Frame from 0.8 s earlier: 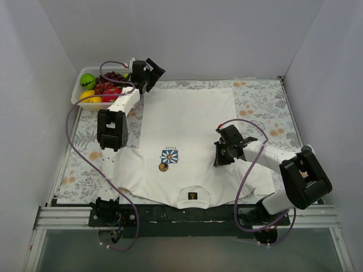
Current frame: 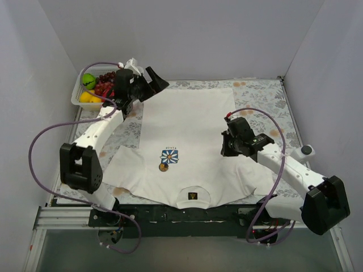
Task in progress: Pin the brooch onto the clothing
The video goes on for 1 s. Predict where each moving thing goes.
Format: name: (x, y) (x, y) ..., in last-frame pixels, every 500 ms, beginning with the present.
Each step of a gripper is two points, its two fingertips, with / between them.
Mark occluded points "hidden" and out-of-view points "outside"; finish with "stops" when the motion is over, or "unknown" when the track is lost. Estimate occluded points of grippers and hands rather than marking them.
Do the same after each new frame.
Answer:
robot's left gripper: (154, 92)/(168, 84) (139, 125)/(154, 119) (134, 131)/(149, 124)
robot's right gripper: (222, 153)/(222, 153) (221, 144)/(232, 143) (218, 142)/(234, 139)

